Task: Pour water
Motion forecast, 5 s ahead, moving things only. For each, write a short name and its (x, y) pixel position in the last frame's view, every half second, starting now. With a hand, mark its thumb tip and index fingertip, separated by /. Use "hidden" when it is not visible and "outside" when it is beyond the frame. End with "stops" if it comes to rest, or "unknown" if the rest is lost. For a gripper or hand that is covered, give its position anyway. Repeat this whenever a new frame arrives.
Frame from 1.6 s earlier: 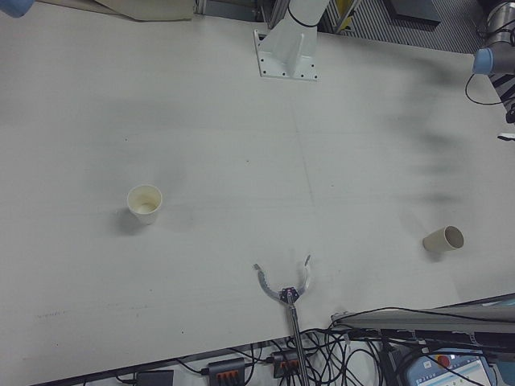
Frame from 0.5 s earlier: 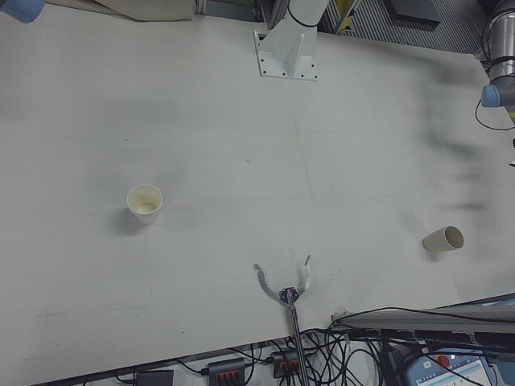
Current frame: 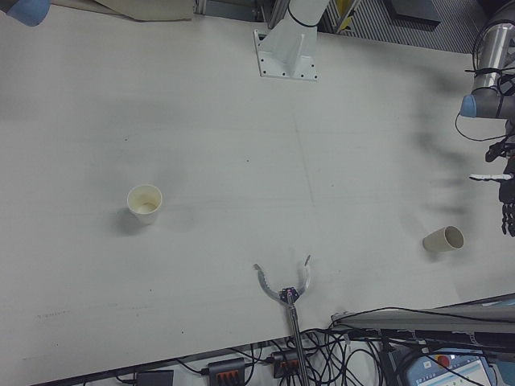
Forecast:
right robot hand: (470, 177)/(513, 231) (463, 188)/(509, 242) (457, 198)/(503, 254) (450, 209)/(497, 266) (442, 214)/(487, 271) (435, 218)/(478, 275) (430, 217)/(471, 274) (425, 216)/(464, 273) (428, 218)/(468, 274) (430, 220)/(469, 274) (429, 221)/(460, 268)

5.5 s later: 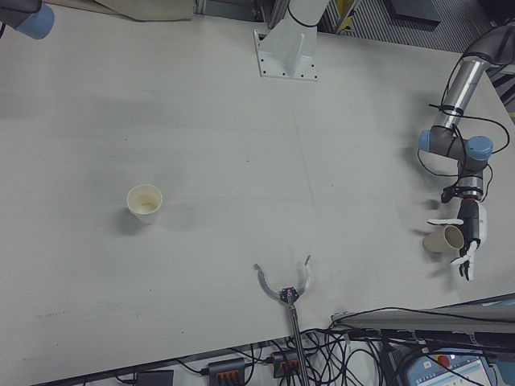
beige paper cup: (443, 239) (444, 237) (444, 235) (447, 234) (459, 233) (459, 224) (463, 223) (467, 223) (472, 224) stops
left robot hand: outside outside outside outside outside (92, 170)/(74, 231) (110, 172)/(86, 233) (131, 173)/(100, 236) (150, 175)/(114, 239) (159, 178)/(127, 237) (164, 180)/(134, 236)
right robot hand: (427, 221)/(451, 263) (427, 219)/(446, 257) (427, 218)/(441, 250) (428, 216)/(440, 245) (438, 216)/(453, 245) (438, 207)/(452, 235) (442, 205)/(455, 234) (446, 205)/(460, 235) (451, 205)/(464, 236) stops

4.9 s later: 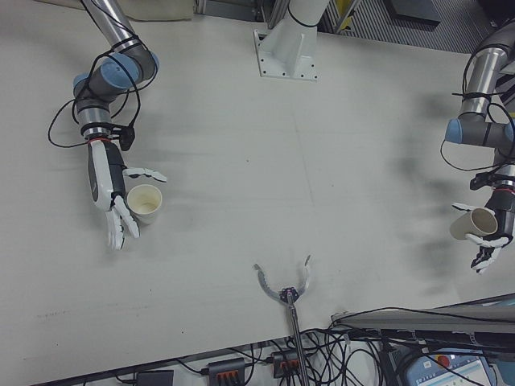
left robot hand: (166, 180)/(137, 236) (157, 181)/(126, 232) (149, 182)/(115, 228) (153, 182)/(116, 229) (158, 183)/(119, 232) (163, 184)/(121, 234) (162, 184)/(121, 234) (160, 185)/(120, 234) (160, 186)/(121, 234) (164, 189)/(128, 236) (168, 191)/(139, 232)

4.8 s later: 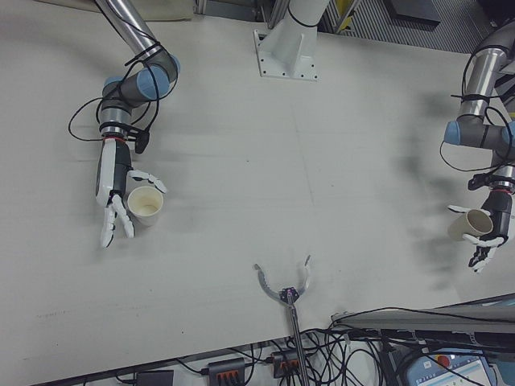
white paper cup: (146, 206) (150, 202) (154, 199) (159, 197) (164, 195) (170, 193) (182, 181) (194, 170) (221, 155) (278, 135) (286, 116)
beige paper cup: (470, 225) (470, 225) (470, 225) (454, 220) (435, 215) (416, 208) (385, 188) (353, 169) (324, 150) (301, 134) (300, 134)
left robot hand: (166, 191)/(131, 236) (170, 191)/(148, 226) (174, 191)/(164, 216) (180, 189)/(170, 214) (185, 187)/(176, 213) (191, 185)/(182, 210) (205, 173)/(196, 200) (219, 161)/(211, 189) (244, 144)/(241, 175) (295, 117)/(305, 153) (307, 97)/(321, 128)
right robot hand: (447, 207)/(463, 236) (448, 207)/(463, 236) (448, 207)/(463, 236) (433, 201)/(445, 230) (416, 194)/(426, 224) (398, 186)/(405, 216) (370, 167)/(371, 194) (343, 148)/(338, 173) (318, 131)/(307, 155) (296, 118)/(284, 143) (295, 118)/(283, 144)

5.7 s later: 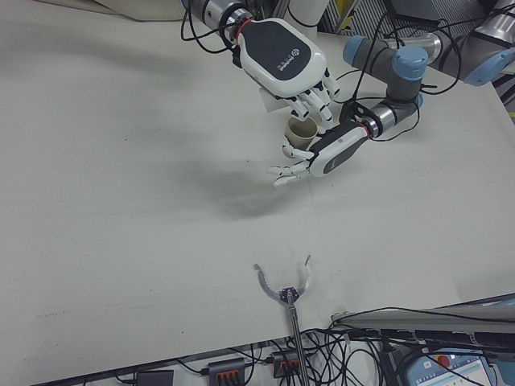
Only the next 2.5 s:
white paper cup: (291, 90) (280, 91) (270, 92) (259, 93) (237, 120) (215, 147)
beige paper cup: (300, 137) (320, 148) (339, 160) (358, 171) (404, 189) (451, 208)
left robot hand: (318, 68)/(338, 92) (311, 76)/(326, 101) (304, 83)/(314, 110) (296, 90)/(302, 119) (272, 116)/(269, 148) (247, 143)/(236, 178)
right robot hand: (295, 119)/(283, 146) (311, 131)/(302, 156) (328, 142)/(321, 166) (345, 154)/(340, 176) (388, 172)/(390, 197) (432, 190)/(442, 218)

